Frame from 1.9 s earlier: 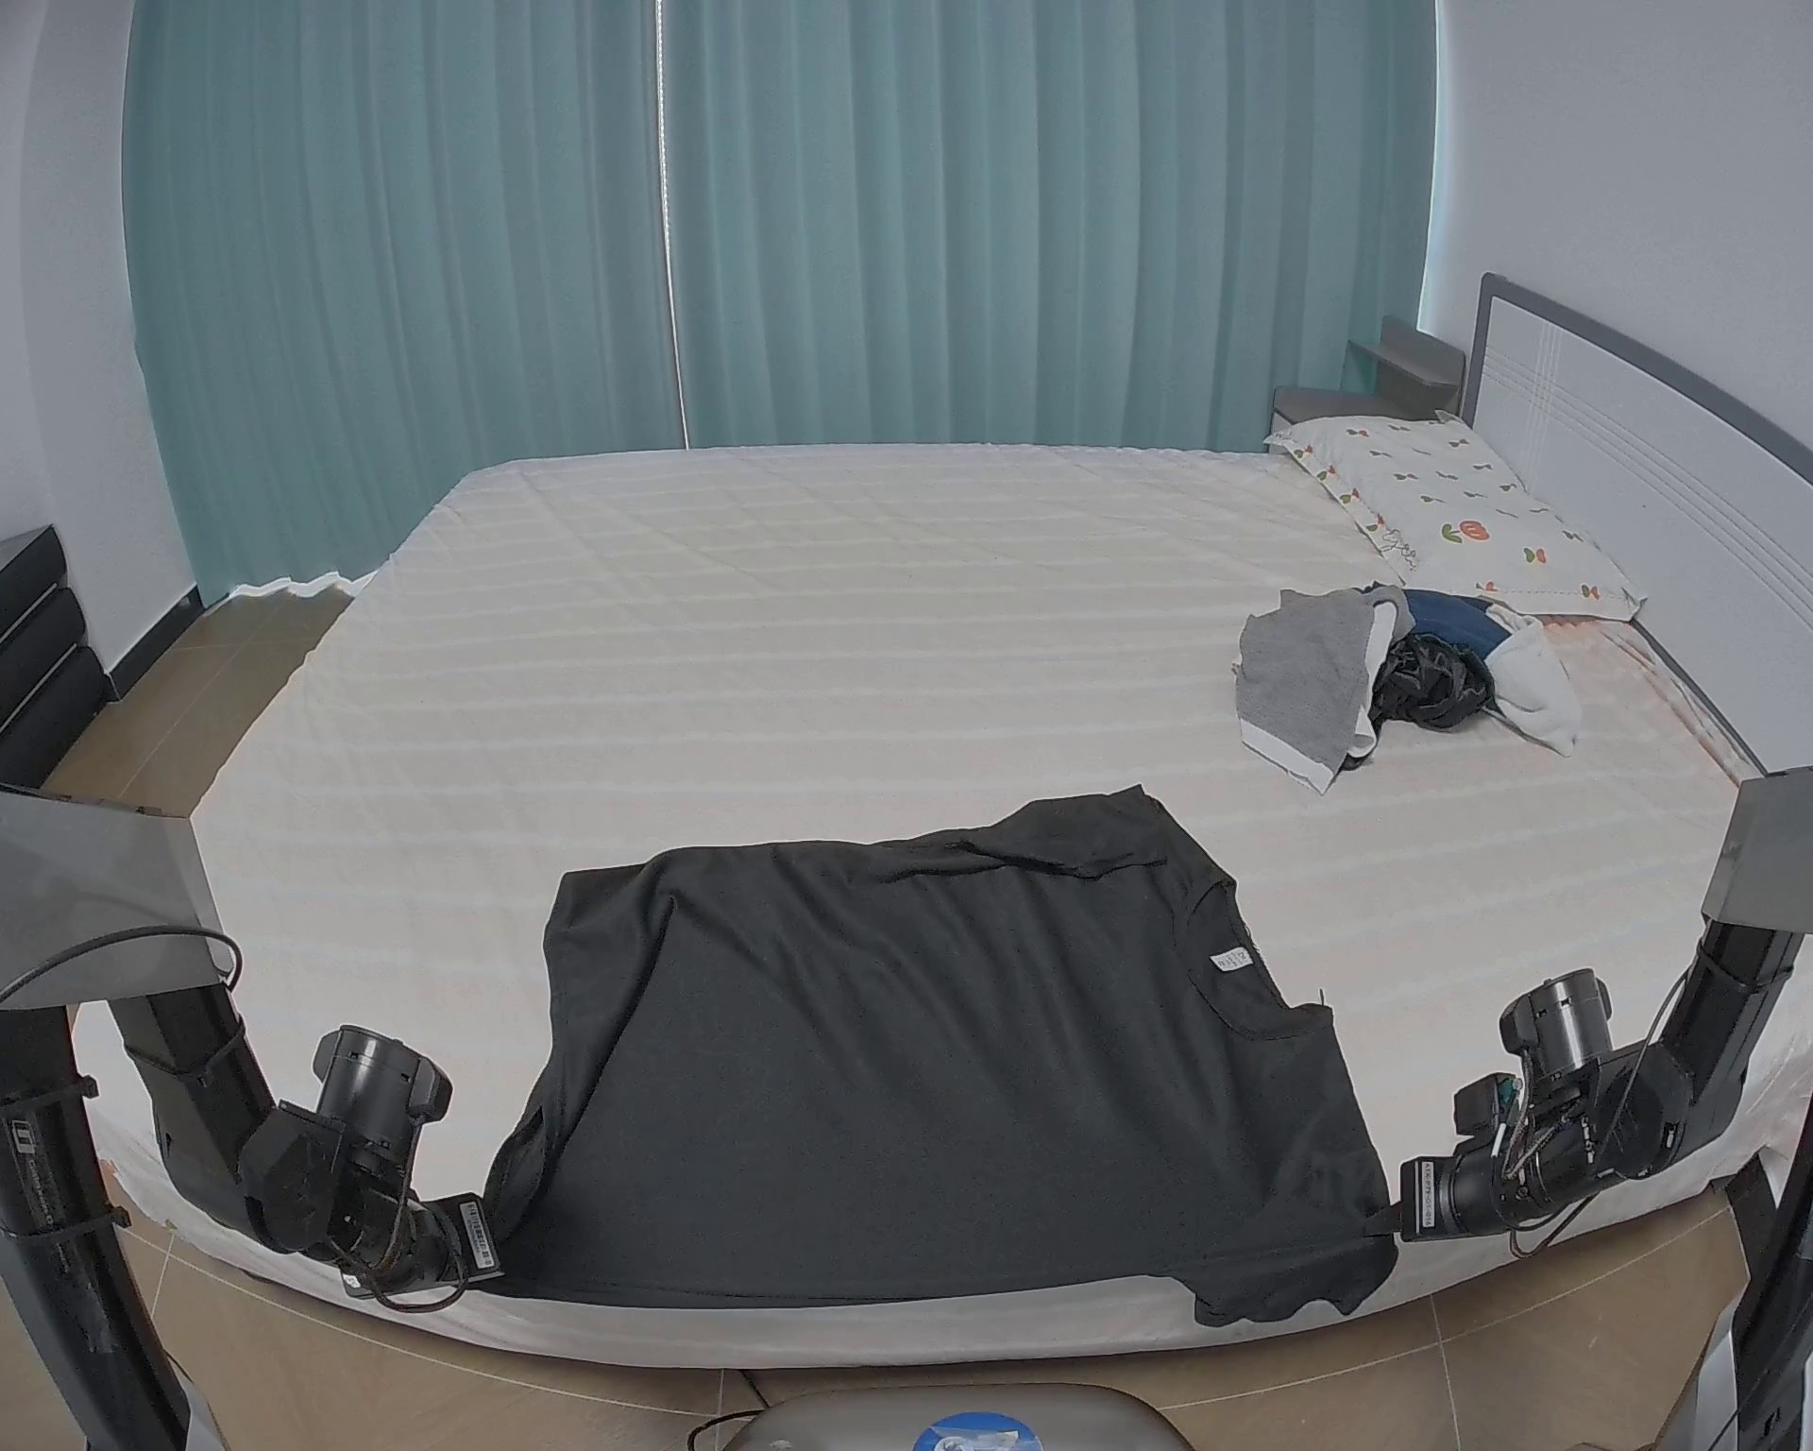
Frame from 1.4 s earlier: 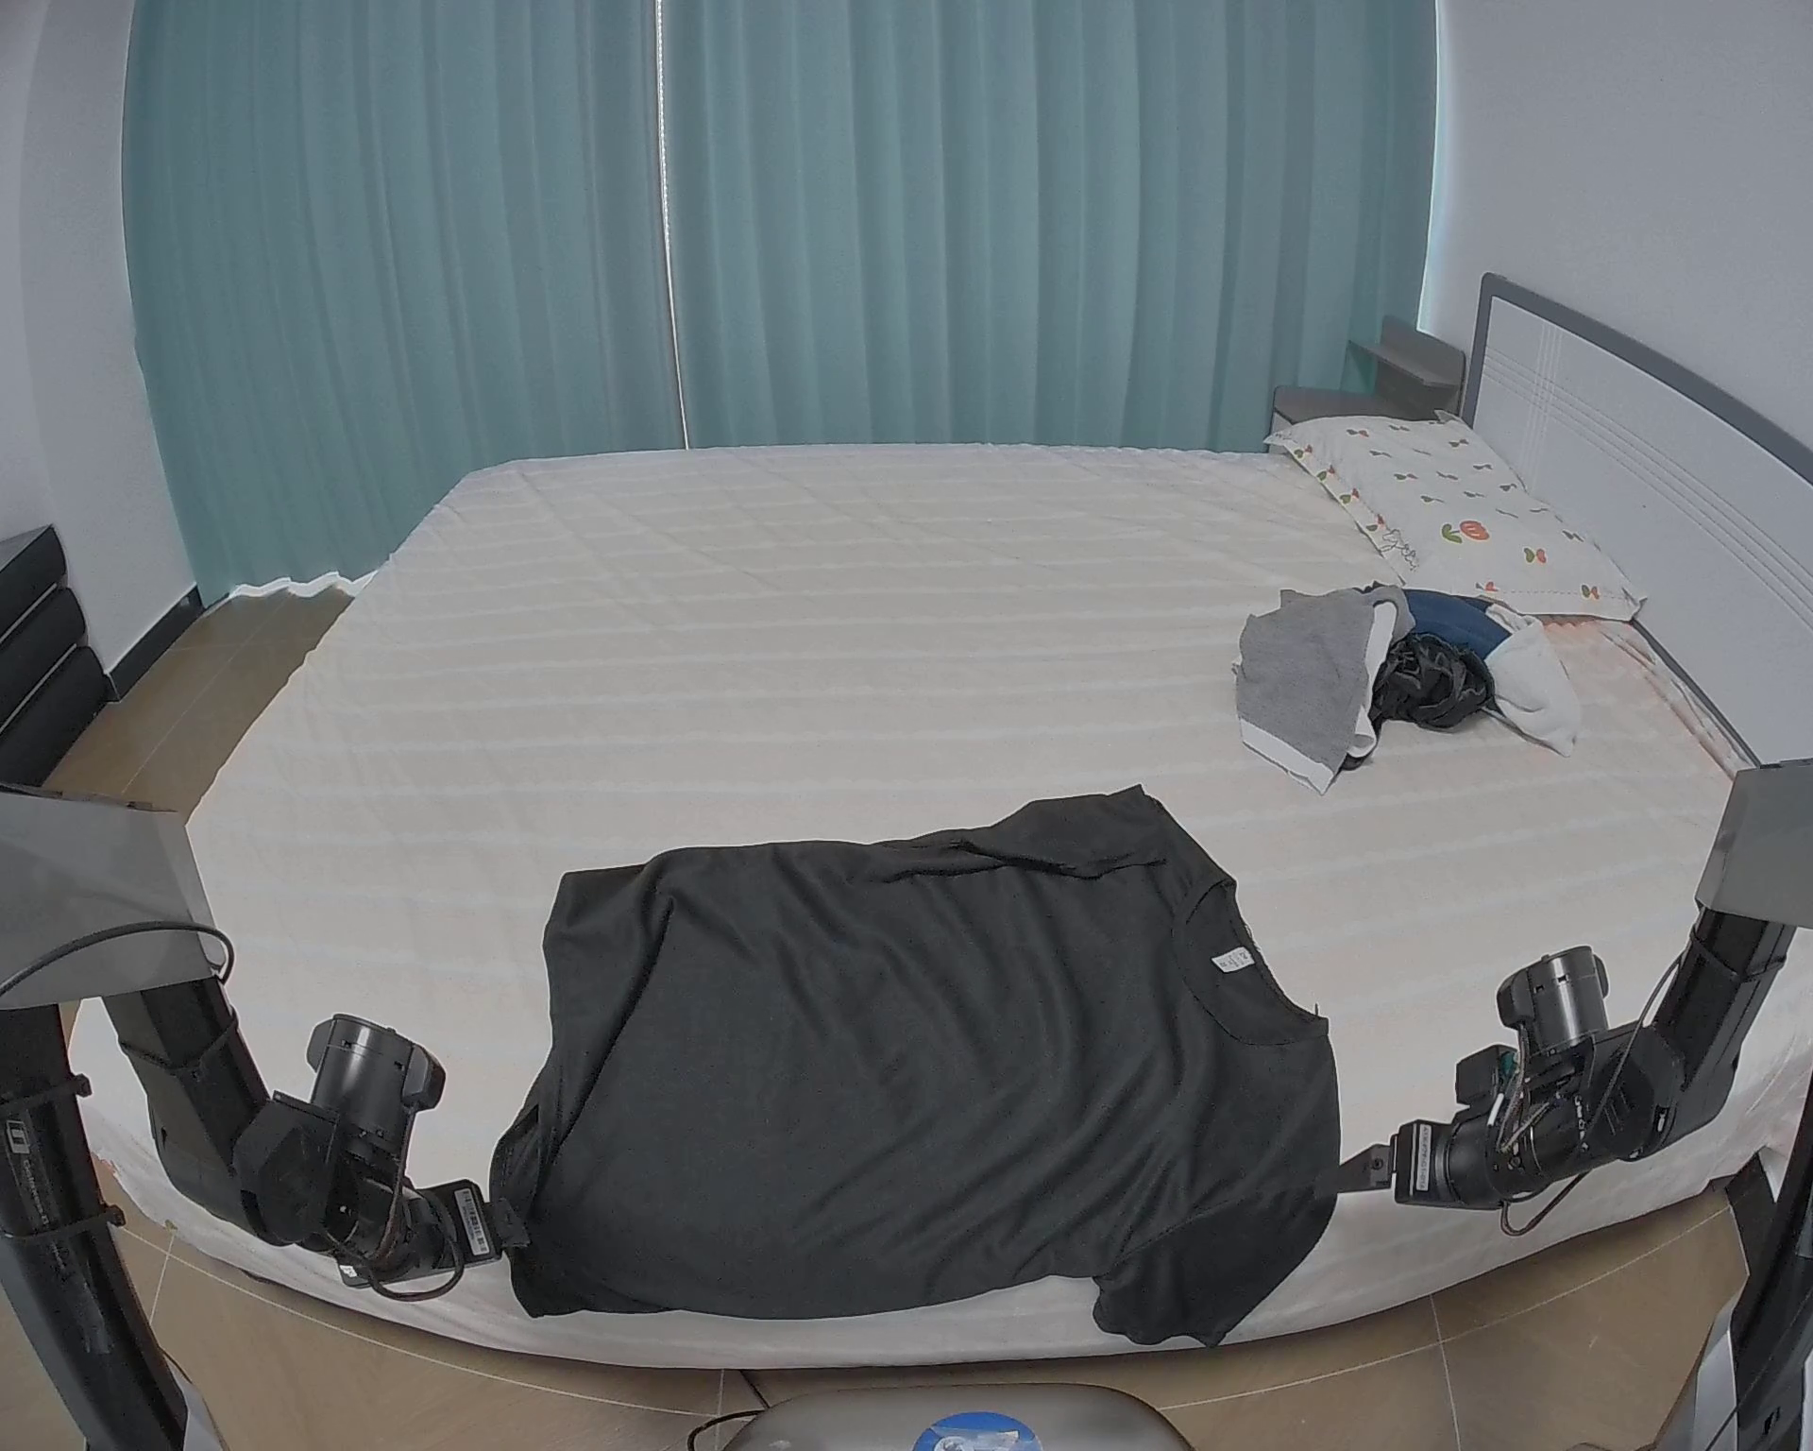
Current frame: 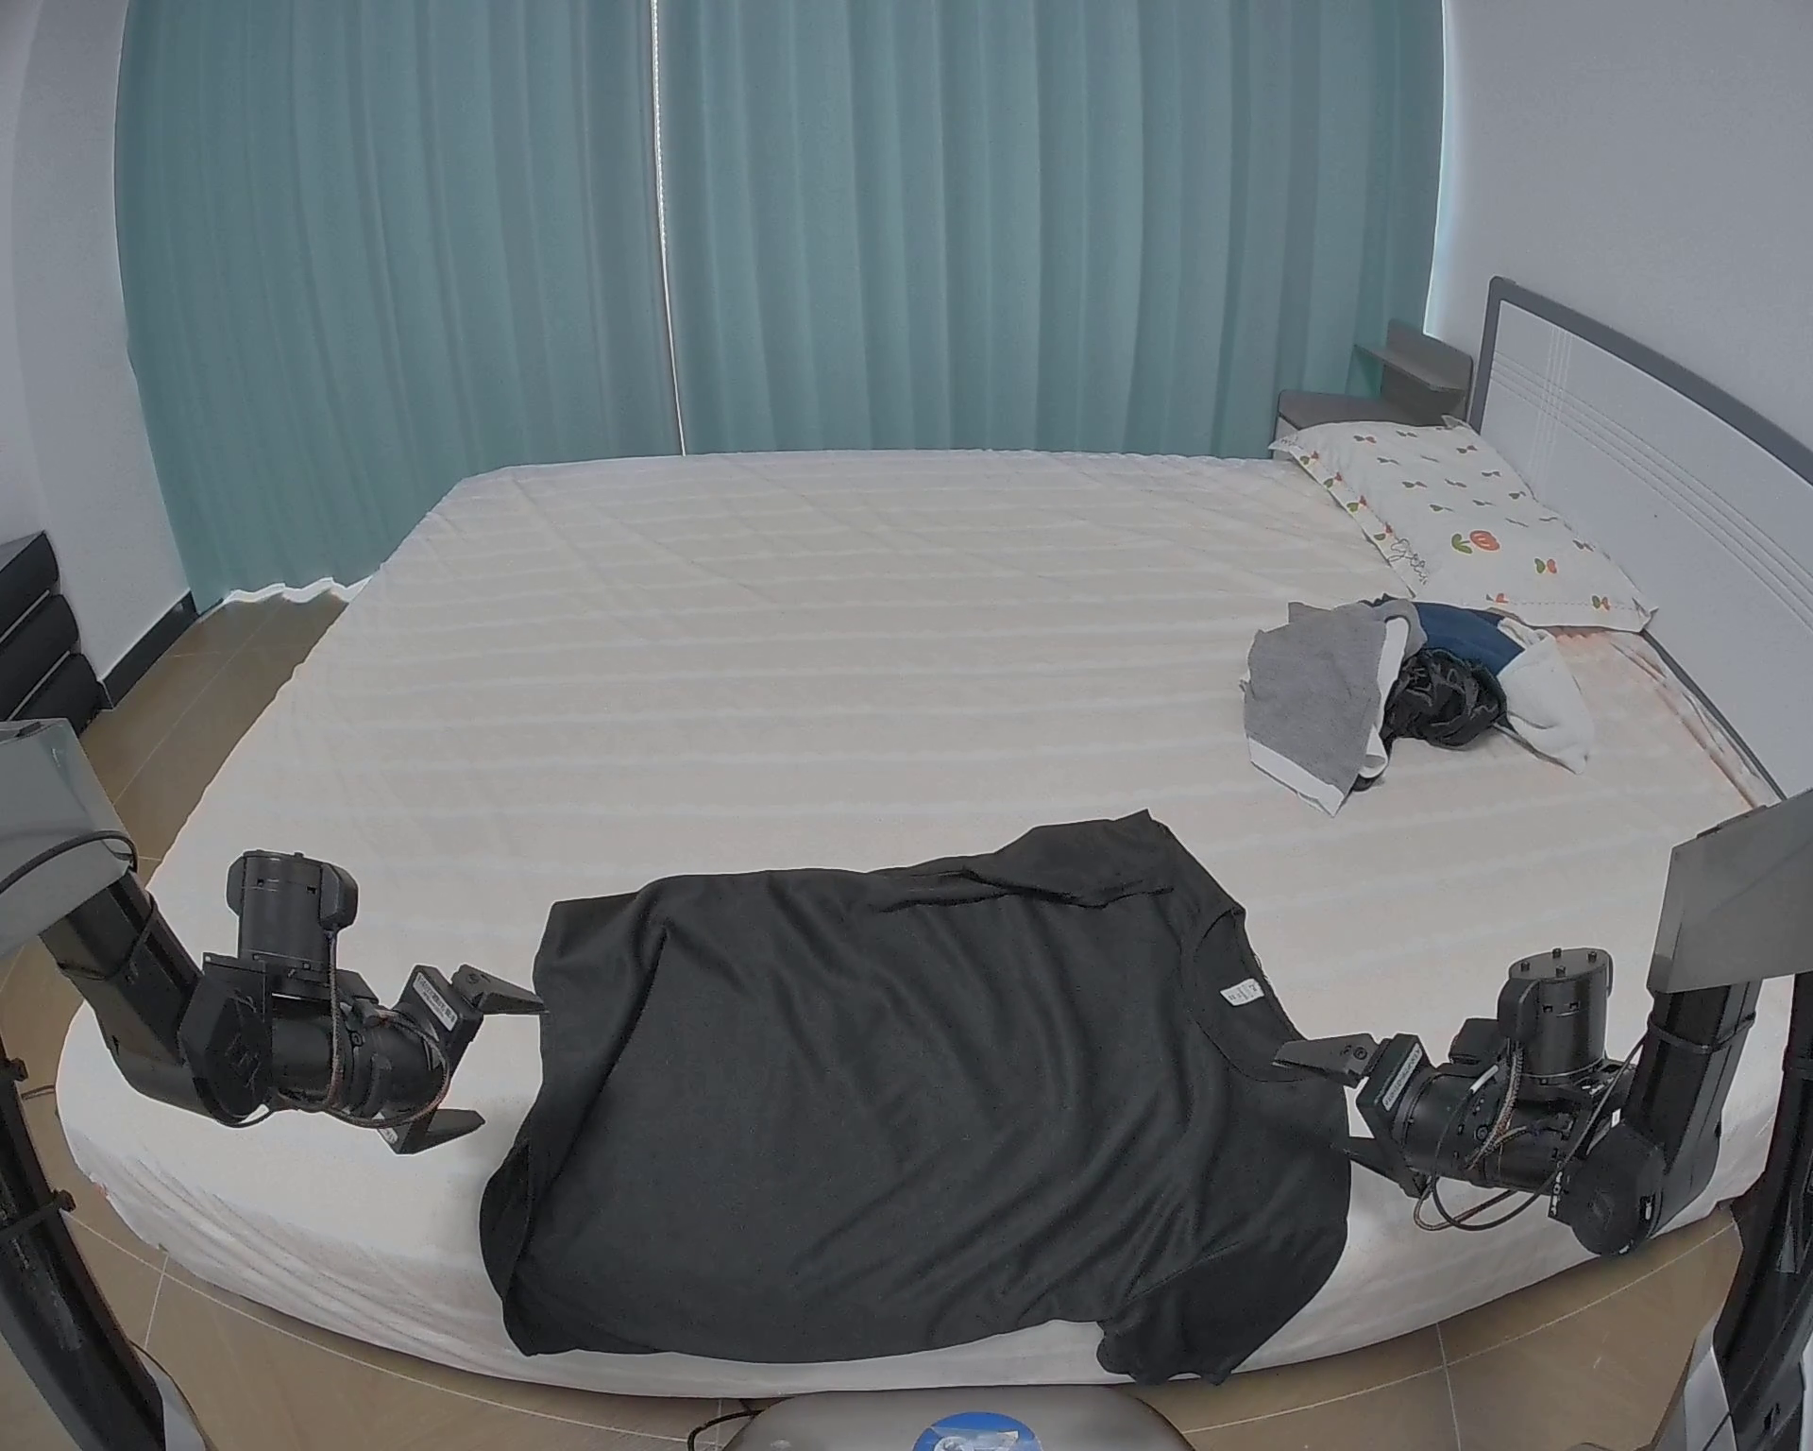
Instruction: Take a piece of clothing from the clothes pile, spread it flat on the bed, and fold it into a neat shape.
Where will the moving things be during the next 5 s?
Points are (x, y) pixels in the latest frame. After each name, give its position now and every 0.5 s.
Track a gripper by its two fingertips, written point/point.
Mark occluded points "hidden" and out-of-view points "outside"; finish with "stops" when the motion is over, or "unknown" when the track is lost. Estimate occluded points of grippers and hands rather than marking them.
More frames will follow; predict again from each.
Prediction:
black T-shirt: (921, 1111) (947, 1113) (961, 1127) (965, 1156) (966, 1168) (966, 1168) (966, 1168) (957, 1158) stops
robot's left gripper: (480, 1113)/(538, 1005) (481, 1118)/(539, 1012) (482, 1121)/(541, 1015) (462, 1051)/(524, 947) (526, 932)/(597, 843) (561, 954)/(641, 884) (584, 977)/(624, 949) (572, 899)/(577, 894) (561, 885)/(566, 881) (541, 901)/(583, 863) (527, 928)/(586, 842)
robot's right gripper: (1286, 1047)/(1339, 1131) (1284, 1060)/(1338, 1144) (1284, 1060)/(1338, 1144) (1281, 1062)/(1335, 1145) (1284, 1062)/(1341, 1144) (1273, 1076)/(1334, 1154) (1272, 1078)/(1333, 1156) (1266, 1079)/(1328, 1156) (1272, 1061)/(1333, 1140) (1276, 1027)/(1332, 1106) (1226, 956)/(1291, 1037)

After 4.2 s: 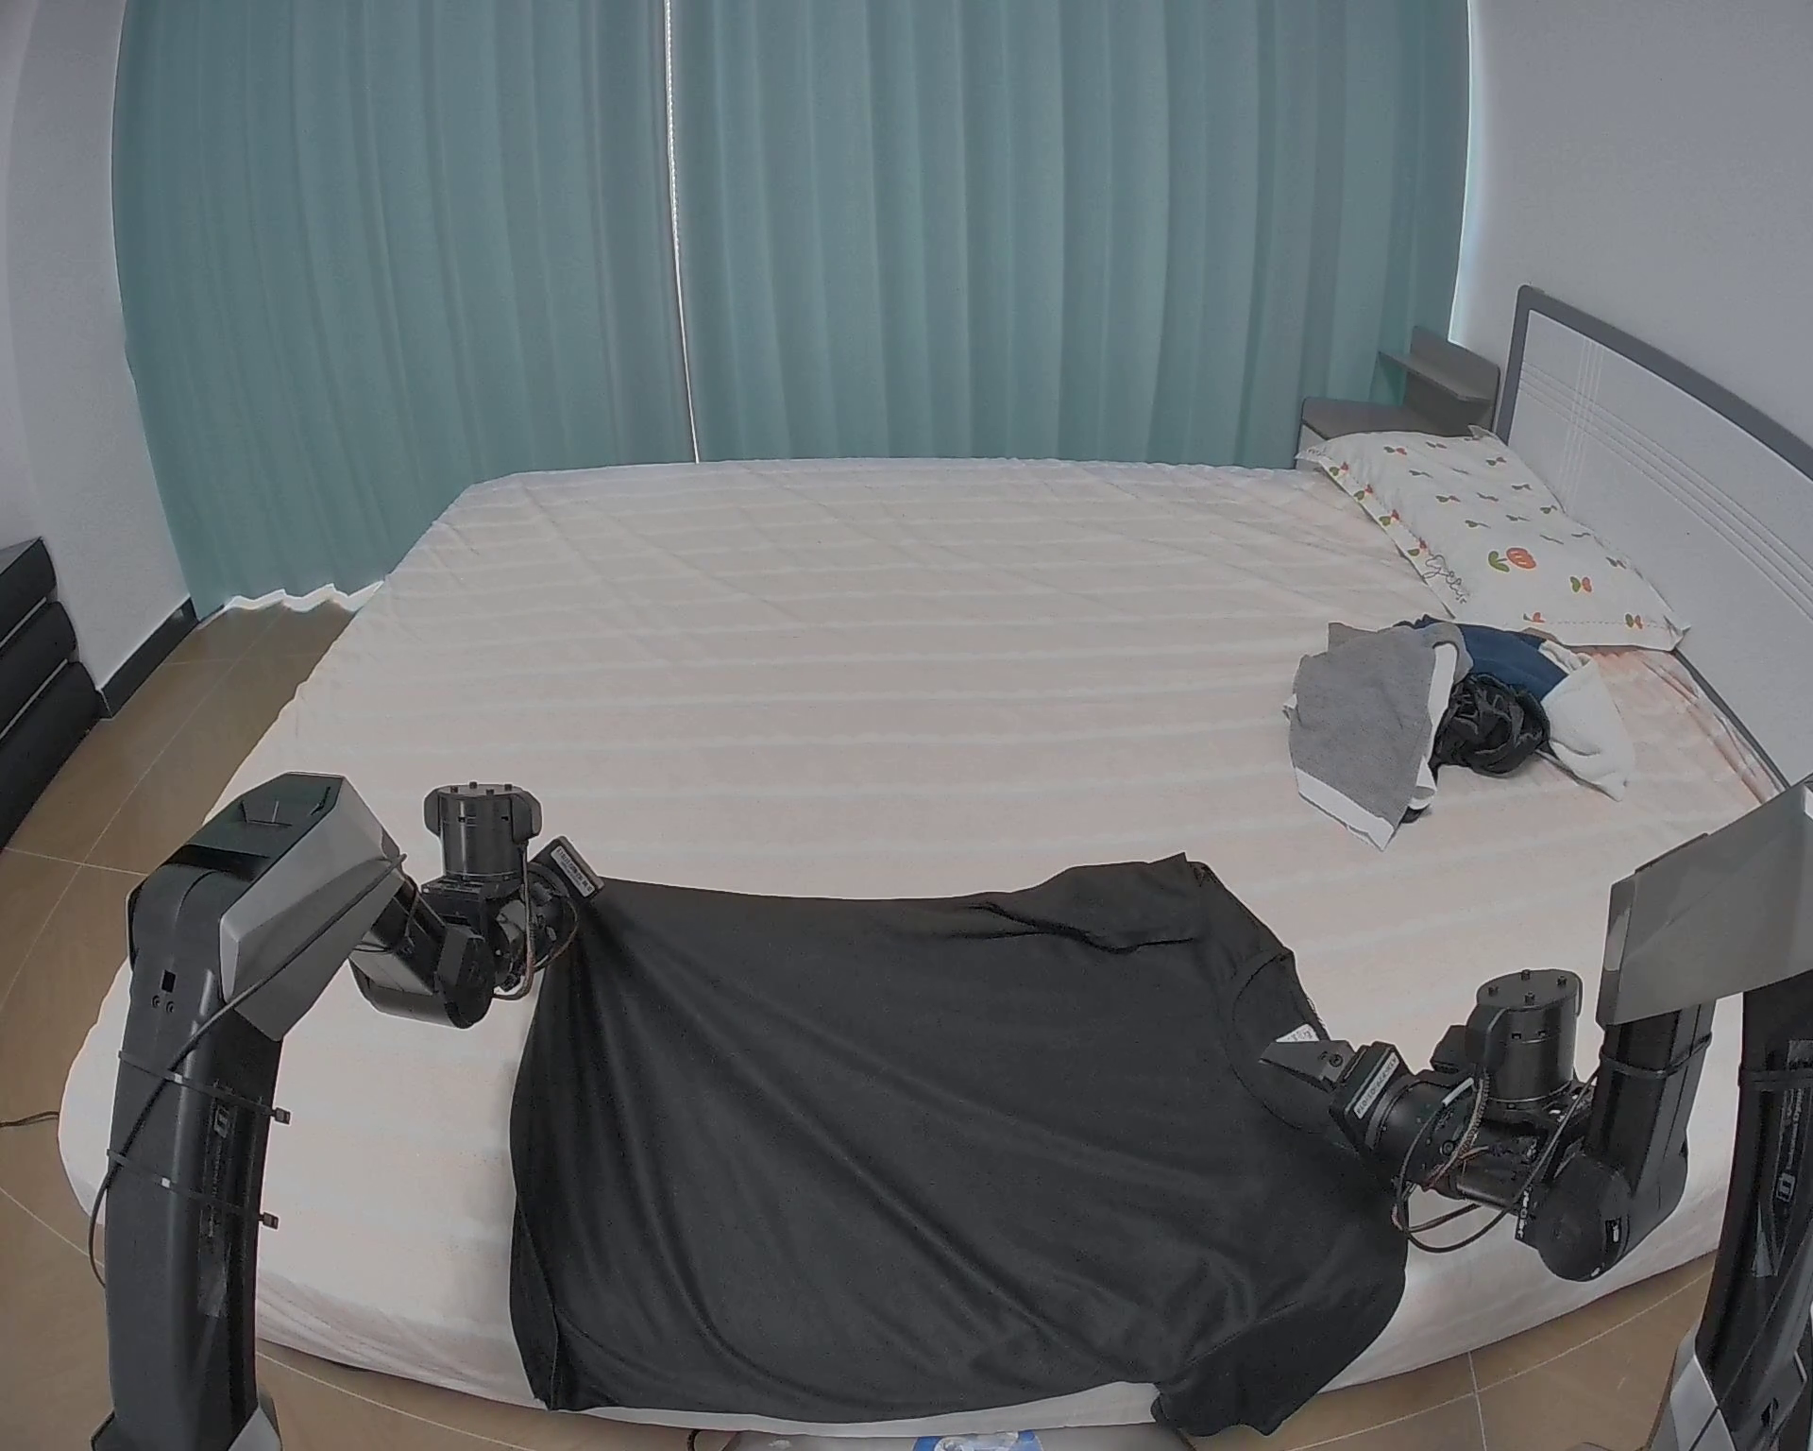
robot's left gripper: (557, 881)/(562, 876) (527, 922)/(595, 847) (521, 925)/(576, 834) stops
robot's right gripper: (1274, 1046)/(1332, 1126) (1268, 992)/(1323, 1072) (1190, 892)/(1259, 974) (1142, 876)/(1224, 940) (1132, 870)/(1211, 930) (1171, 851)/(1175, 855) (1163, 727)/(1176, 740) (1155, 751)/(1230, 805) (1144, 804)/(1227, 842) (1192, 797)/(1196, 800) (1222, 773)/(1226, 775)

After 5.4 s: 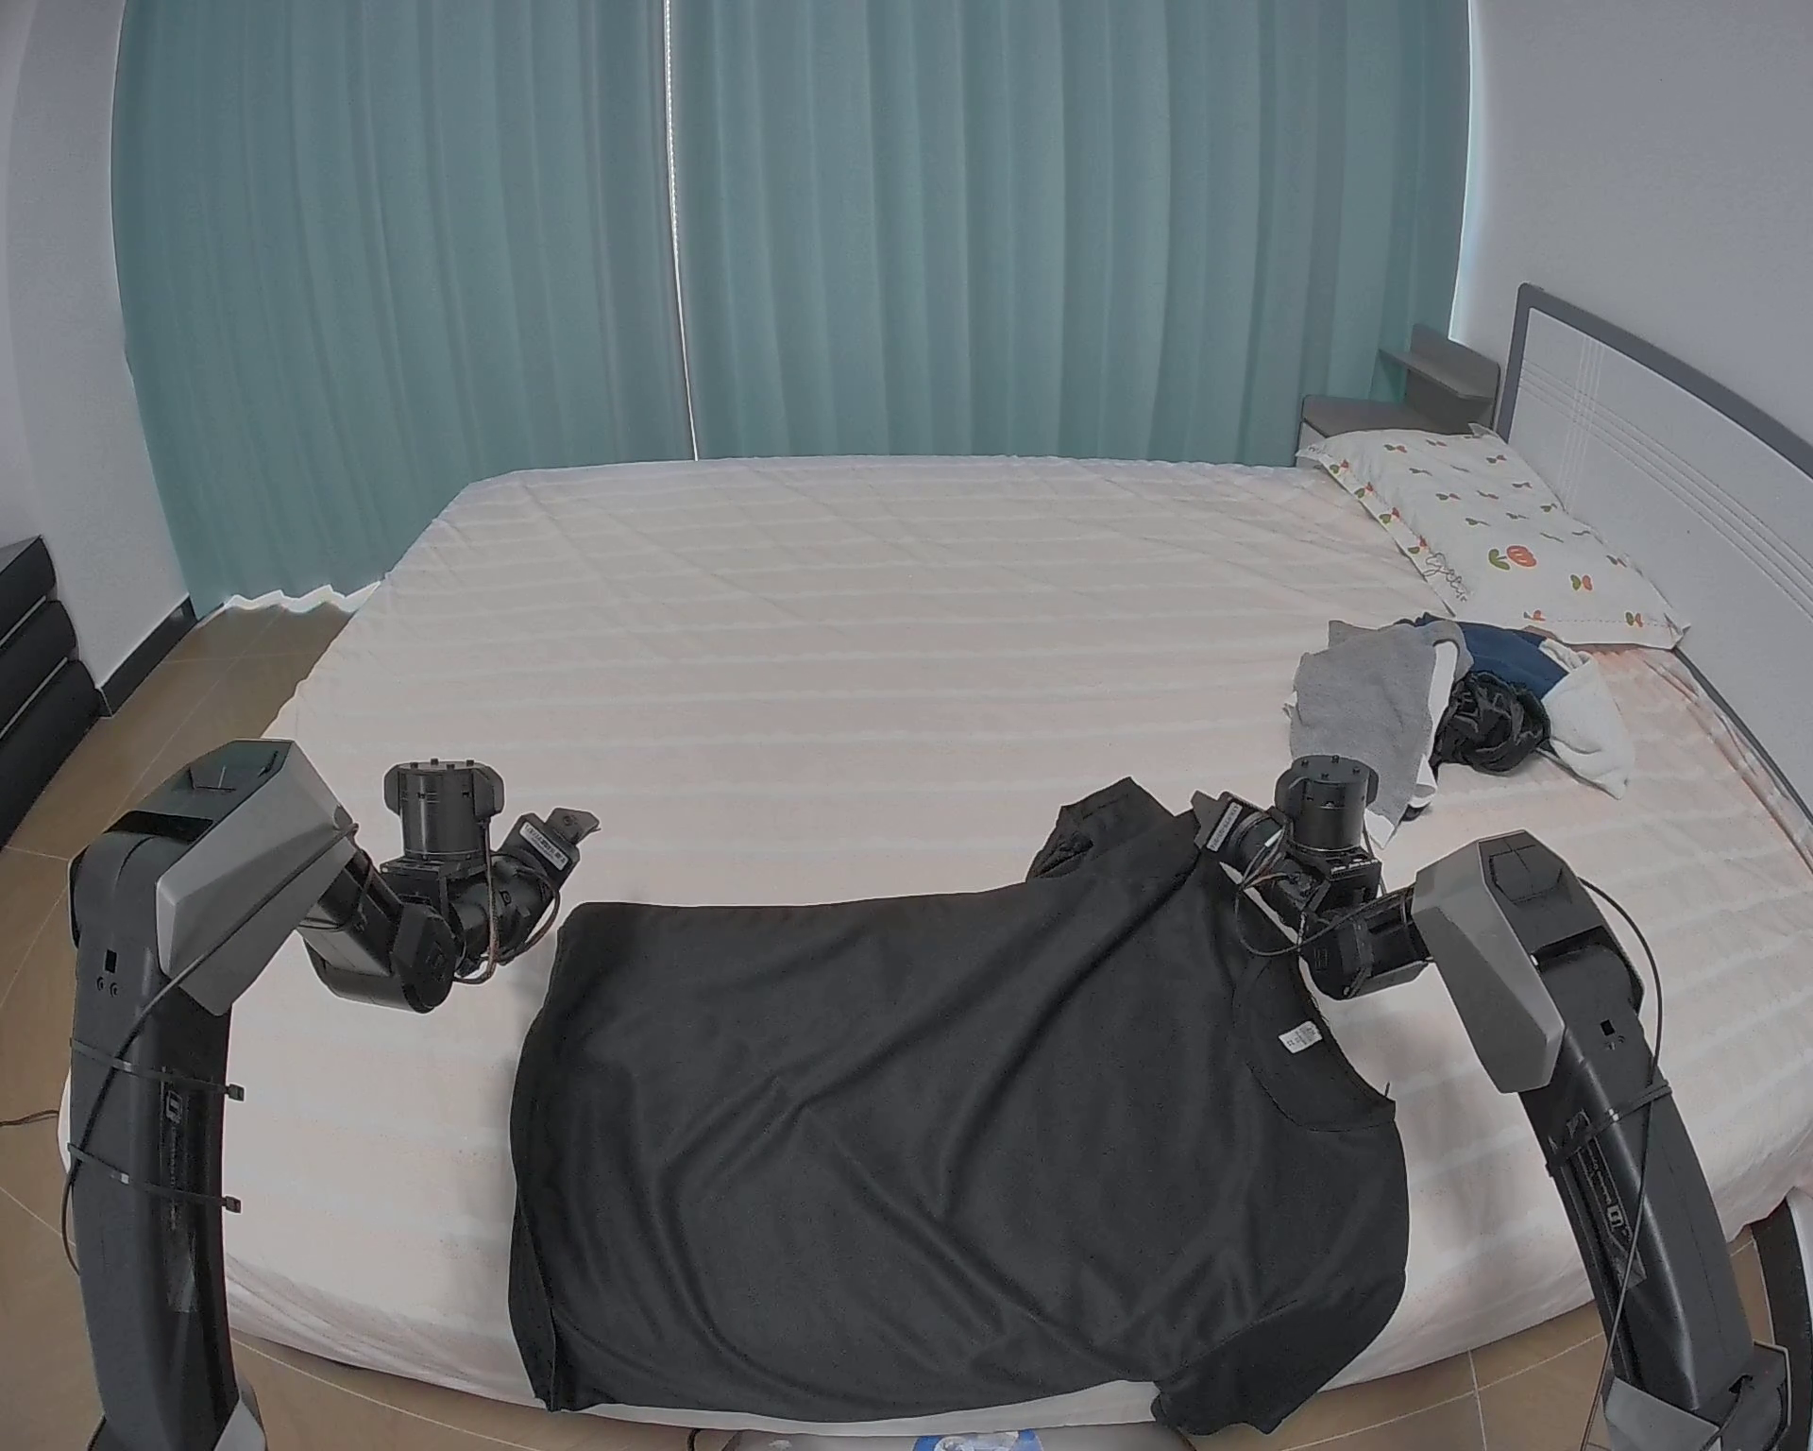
black T-shirt: (960, 1139) (960, 1139) (960, 1139) (955, 1128) (951, 1124) (950, 1124) (952, 1128) (952, 1122) (952, 1051) (947, 1034) (938, 1033)
robot's left gripper: (534, 909)/(593, 823) (549, 923)/(618, 850) (578, 898)/(588, 889) (550, 843)/(554, 838) (536, 833)/(539, 828) (539, 857)/(549, 843) (505, 907)/(565, 825) (514, 956)/(582, 868) (508, 1080)/(581, 991) (520, 1127)/(594, 1042) (522, 1155)/(605, 1079)
robot's right gripper: (1204, 789)/(1246, 810) (1188, 780)/(1267, 821) (1185, 802)/(1263, 842) (1190, 808)/(1267, 849) (1205, 842)/(1279, 883) (1194, 823)/(1269, 863) (1217, 861)/(1294, 903) (1273, 963)/(1351, 1016) (1304, 991)/(1368, 1063) (1302, 1038)/(1366, 1106) (1294, 1055)/(1360, 1122)

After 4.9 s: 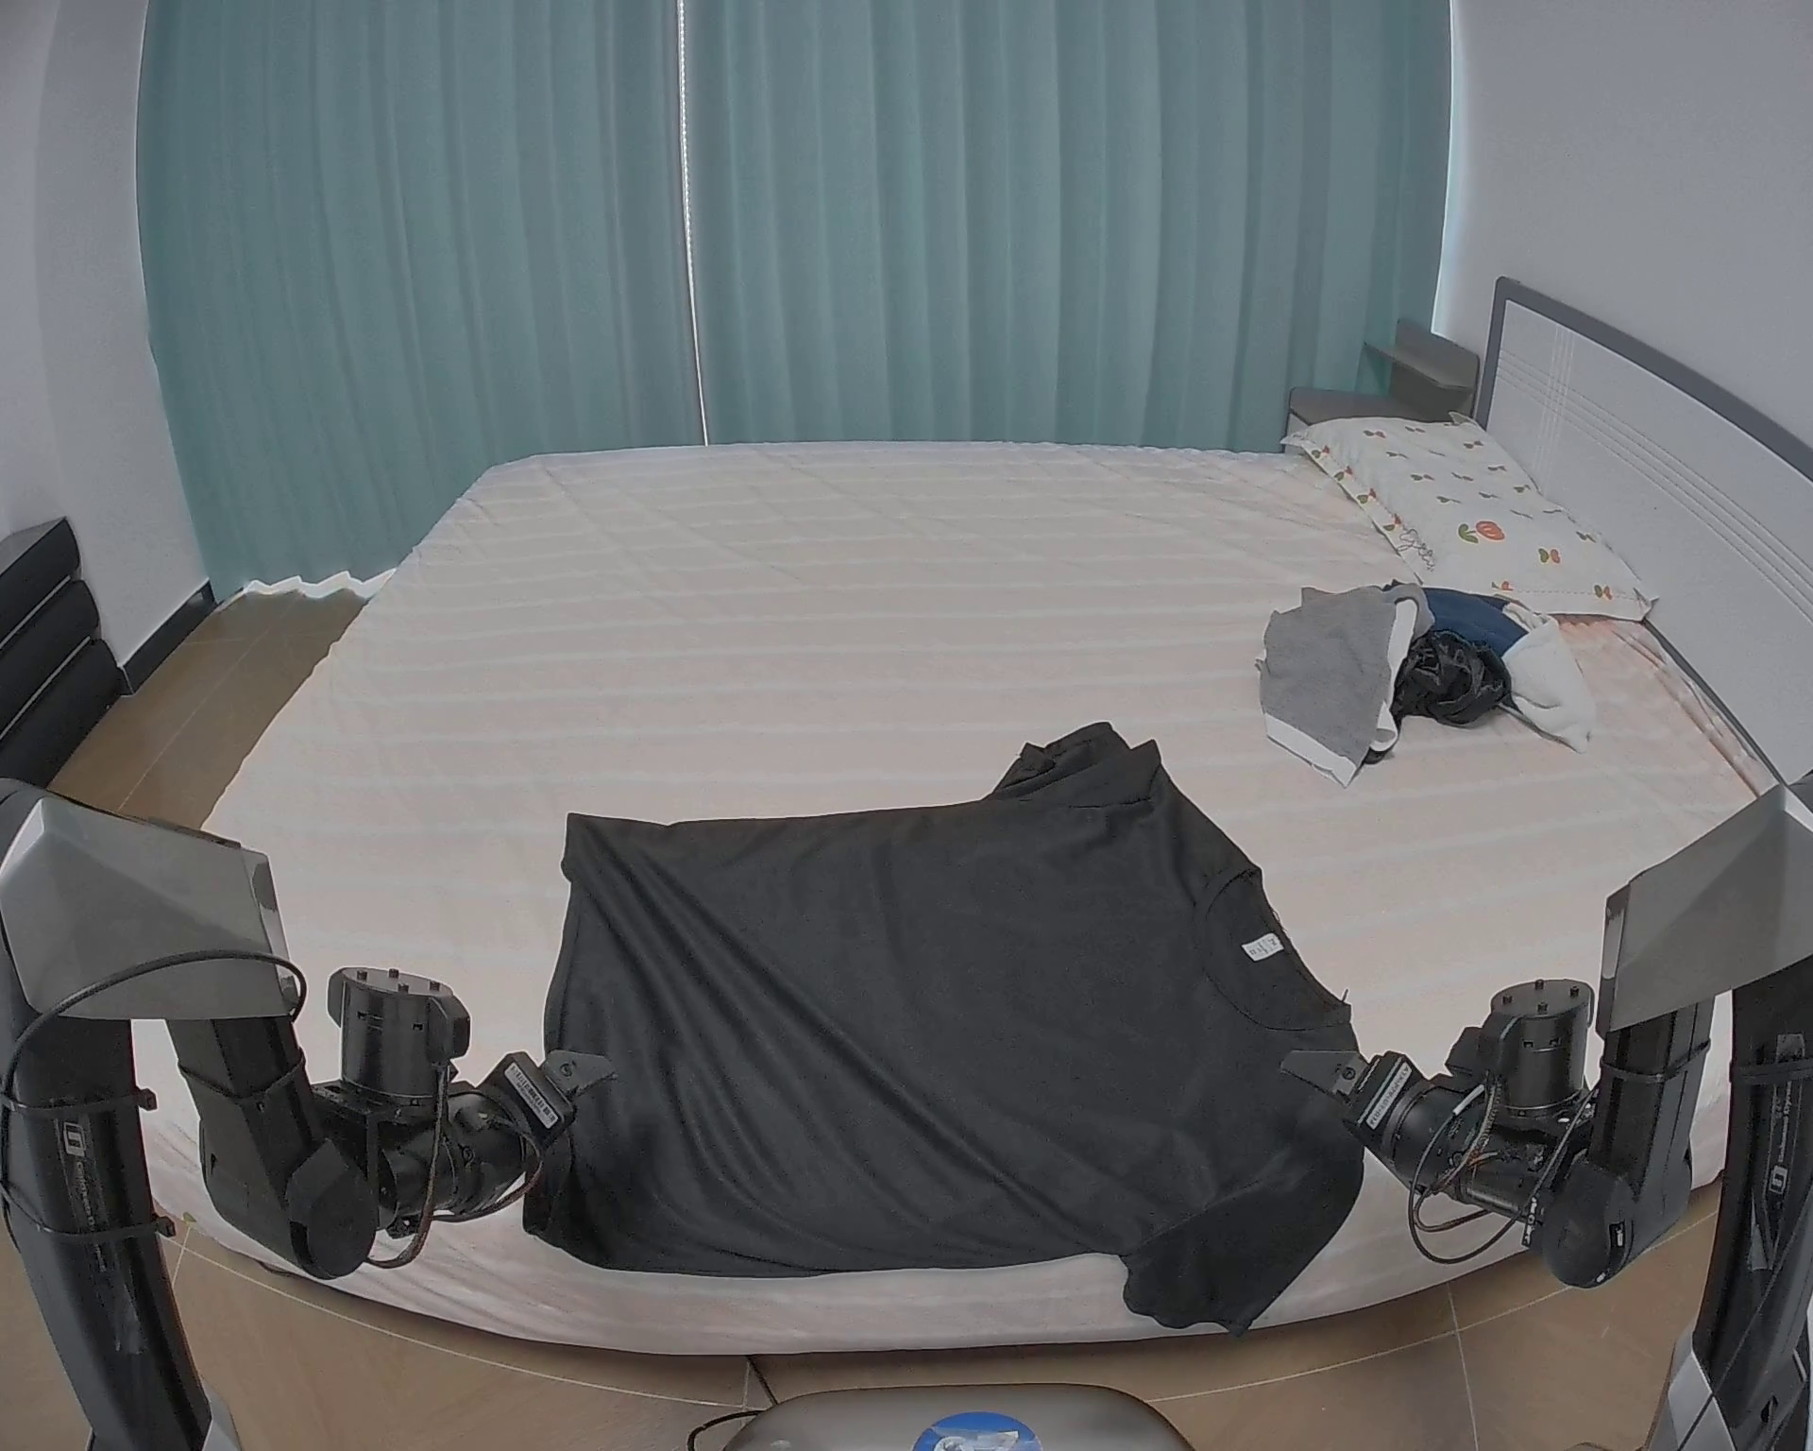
robot's left gripper: (527, 1148)/(606, 1067) (509, 1175)/(606, 1124) (506, 1186)/(608, 1154) (520, 1204)/(541, 1200) (486, 1230)/(492, 1229) (468, 1251)/(486, 1250) (424, 1221)/(529, 1210) (452, 1237)/(555, 1260) (475, 1242)/(578, 1277) (474, 1230)/(580, 1263) (508, 1230)/(569, 1245)

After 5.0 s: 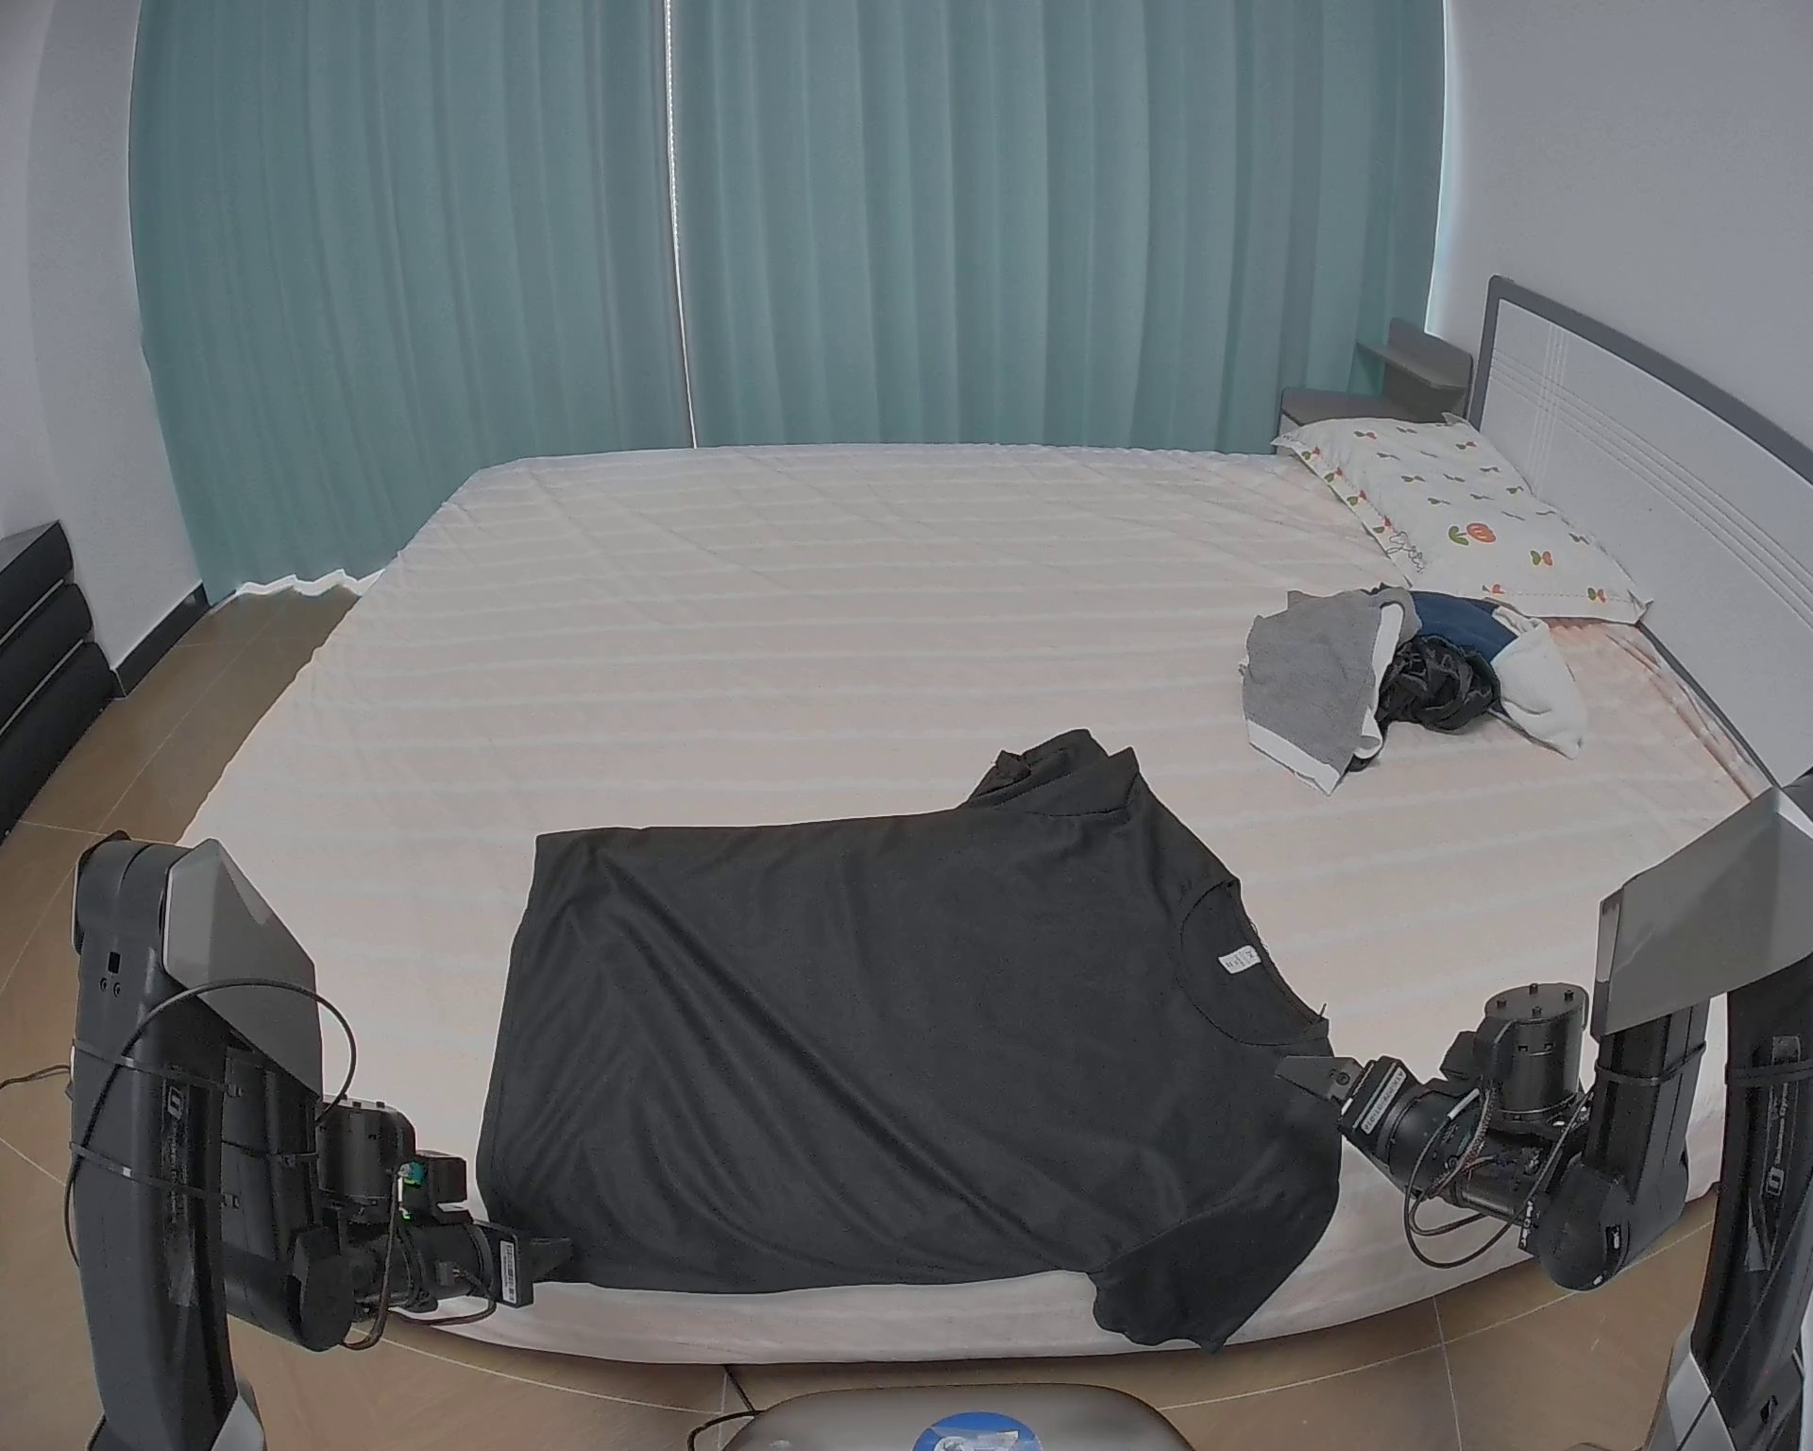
black T-shirt: (909, 1046) (912, 1043) (920, 1035) (921, 1026) (919, 1012) (921, 1000) (921, 1000) (922, 1001) (924, 1004) (926, 1006) (926, 1020)
robot's left gripper: (508, 1230)/(569, 1245) (513, 1238)/(519, 1240) (510, 1159)/(516, 1158) (509, 1152)/(514, 1150) (499, 1143)/(504, 1141) (502, 1153)/(507, 1150) (504, 1157)/(509, 1155) (504, 1157)/(509, 1154) (505, 1156)/(510, 1154) (497, 1154)/(502, 1152) (466, 1160)/(472, 1158)
robot's right gripper: (1289, 1059)/(1355, 1125) (1294, 1055)/(1359, 1121) (1295, 1072)/(1371, 1128) (1285, 1068)/(1333, 1101) (1328, 963)/(1332, 966) (1293, 940)/(1362, 1000) (1260, 1068)/(1341, 1097) (1224, 1119)/(1314, 1135) (1235, 1126)/(1289, 1135) (1313, 1147)/(1317, 1148) (1340, 1187)/(1345, 1188)

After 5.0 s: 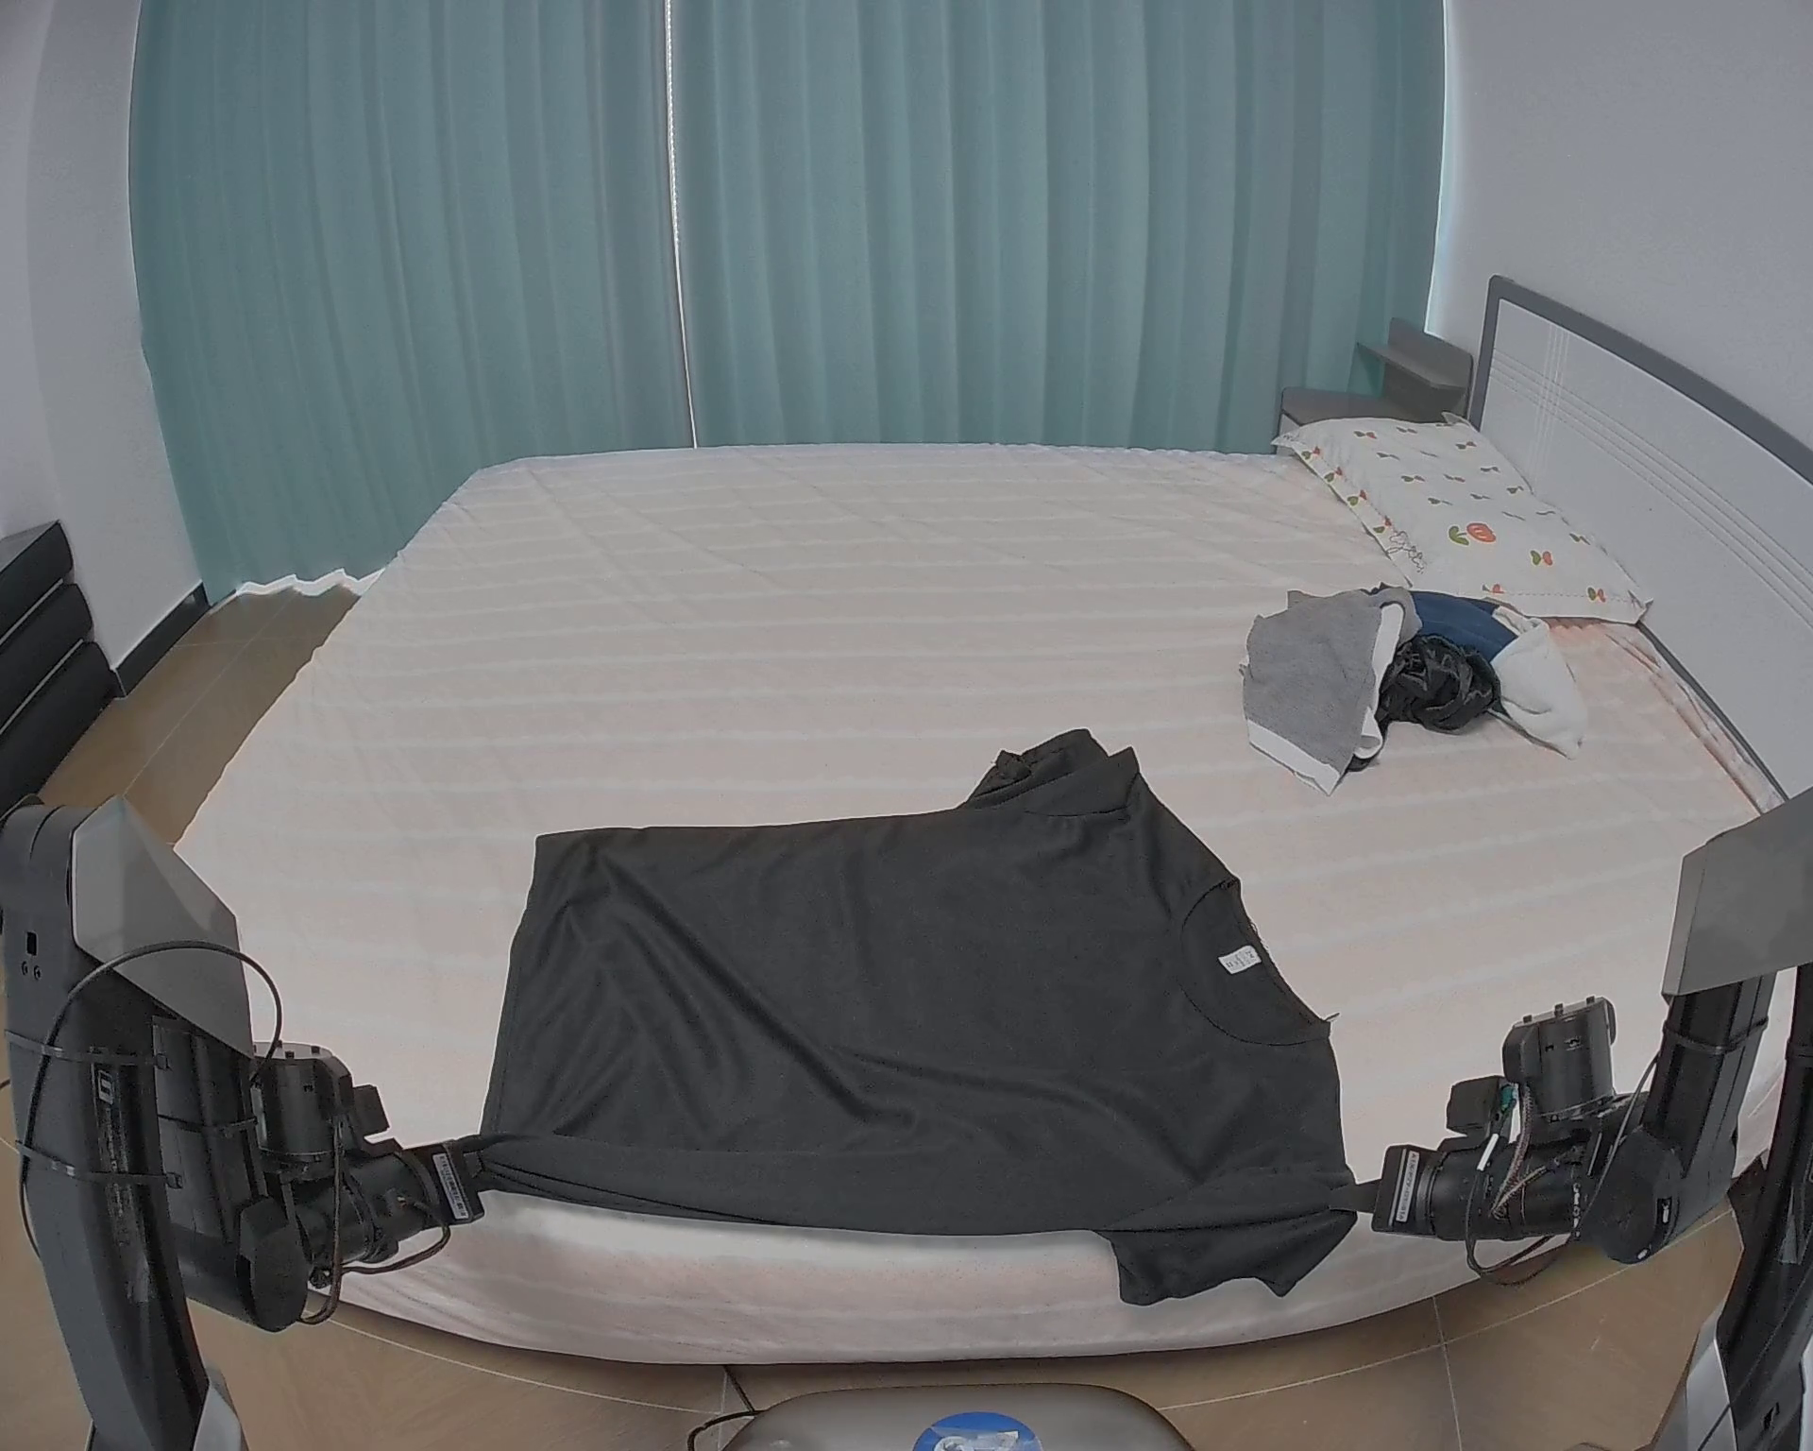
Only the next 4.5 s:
black T-shirt: (926, 1020) (919, 1044) (916, 1064) (908, 1089) (912, 1064) (915, 1032) stops
robot's left gripper: (466, 1160)/(472, 1158) (436, 1203)/(443, 1203) (420, 1237)/(427, 1238) (409, 1277)/(416, 1279) (407, 1232)/(414, 1233) (403, 1126)/(409, 1125) (427, 1075)/(433, 1072) (426, 1081)/(432, 1079) (426, 1084)/(432, 1082) (470, 1057)/(475, 1054)
robot's right gripper: (1340, 1187)/(1345, 1188) (1350, 1234)/(1355, 1234) (1351, 1254)/(1356, 1254) (1355, 1285)/(1360, 1285) (1361, 1234)/(1366, 1233) (1354, 1133)/(1359, 1133) (1329, 1062)/(1334, 1062) (1337, 1068)/(1341, 1069) (1337, 1061)/(1341, 1061) (1300, 1036)/(1304, 1037)

